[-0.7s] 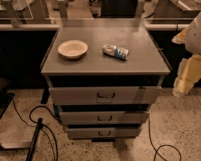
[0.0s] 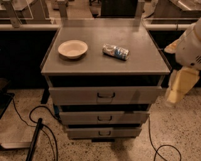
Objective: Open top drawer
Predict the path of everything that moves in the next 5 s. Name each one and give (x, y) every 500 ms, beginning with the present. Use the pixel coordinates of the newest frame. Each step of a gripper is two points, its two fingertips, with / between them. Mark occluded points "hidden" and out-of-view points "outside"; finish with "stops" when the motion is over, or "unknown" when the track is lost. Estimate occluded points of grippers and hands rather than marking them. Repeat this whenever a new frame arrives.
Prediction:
robot gripper with yellow fingers: (169, 104)/(165, 50) (148, 122)/(146, 71) (136, 127)/(135, 79) (128, 126)/(129, 81) (121, 124)/(123, 83) (117, 122)/(119, 84) (116, 121)/(120, 84) (113, 118)/(118, 84) (112, 117)/(117, 85) (110, 118)/(116, 87) (111, 120)/(116, 88)

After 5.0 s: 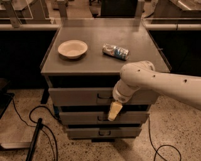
gray drawer with metal handle: (105, 96) (105, 98) (106, 99) (106, 99) (106, 99) (106, 101) (106, 103) (106, 105) (106, 106) (106, 107) (107, 111)
robot gripper with yellow fingers: (111, 120)/(116, 88) (113, 125)/(117, 91) (114, 127)/(120, 91) (114, 126)/(121, 90) (114, 127)/(120, 93) (114, 129)/(120, 95) (117, 133)/(123, 99) (122, 140)/(127, 101) (124, 145)/(128, 103) (125, 147)/(129, 105) (138, 151)/(137, 113)

